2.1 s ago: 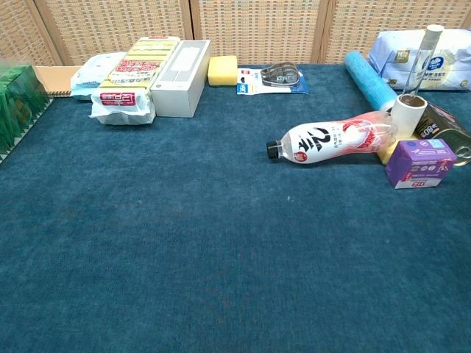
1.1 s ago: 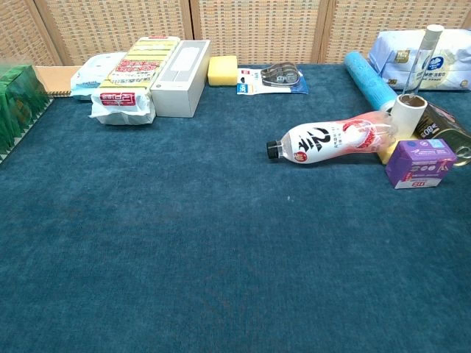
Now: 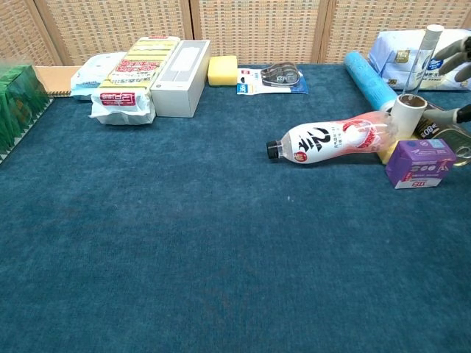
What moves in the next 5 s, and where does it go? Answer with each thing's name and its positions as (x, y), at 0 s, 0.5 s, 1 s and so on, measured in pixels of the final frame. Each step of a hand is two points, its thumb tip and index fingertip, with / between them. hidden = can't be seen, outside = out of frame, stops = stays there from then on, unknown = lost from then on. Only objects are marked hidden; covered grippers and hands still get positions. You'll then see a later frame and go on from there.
five-fingered robot hand: (425, 114)/(436, 57) (409, 99)/(425, 64) (399, 96)/(407, 53) (397, 99)/(403, 59) (408, 96)/(412, 59) (410, 104)/(414, 68) (410, 104)/(413, 74) (408, 104)/(409, 79) (406, 105)/(410, 78) (400, 105)/(406, 80) (401, 100)/(409, 79)

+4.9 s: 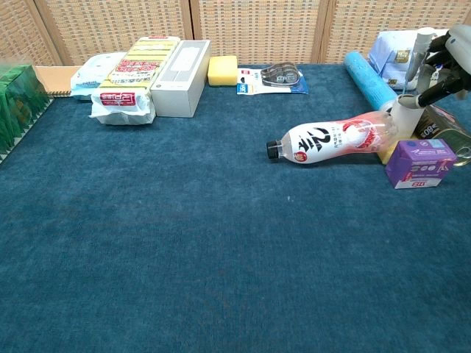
clear test tube with white cap: (412, 81) (417, 81) (414, 76) (420, 64) (429, 51) (438, 49) (459, 24) (466, 16) (452, 43) (461, 68) (464, 70)
five-fingered robot hand: (400, 101)/(408, 79) (402, 99)/(412, 79) (400, 93)/(411, 74) (405, 82)/(417, 62) (414, 67)/(428, 46) (425, 54)/(441, 32) (435, 42)/(455, 18) (436, 36)/(458, 11) (436, 48)/(459, 20) (444, 72)/(465, 41) (448, 74)/(469, 43)

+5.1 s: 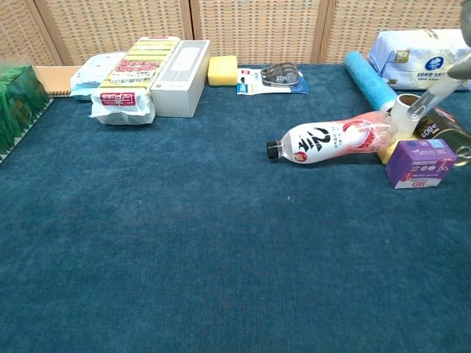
clear test tube with white cap: (464, 70) (470, 61) (469, 67) (462, 81) (451, 47) (422, 26) (425, 20) (434, 31) (426, 44) (422, 50) (422, 62)
five-fingered robot hand: (449, 73)/(470, 43) outside outside (438, 97)/(458, 66) (431, 59)/(455, 26) (405, 30)/(428, 2) (407, 31)/(427, 7) (417, 41)/(434, 17) (410, 56)/(425, 34) (405, 63)/(420, 42) (405, 73)/(418, 53)

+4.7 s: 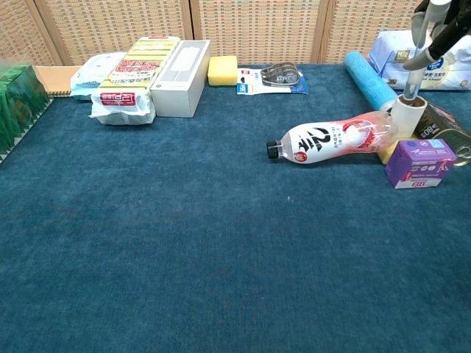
clear test tube with white cap: (422, 54) (422, 67) (418, 69) (415, 67) (417, 62) (421, 59) (423, 58) (419, 63) (414, 75) stops
five-fingered robot hand: (405, 66)/(419, 46) (405, 78)/(417, 58) (395, 84)/(410, 64) (391, 80)/(405, 63) (394, 74)/(403, 60) (400, 71)/(404, 56) (402, 69)/(404, 51) (402, 74)/(401, 50) (407, 78)/(404, 45) (438, 64)/(432, 24) outside

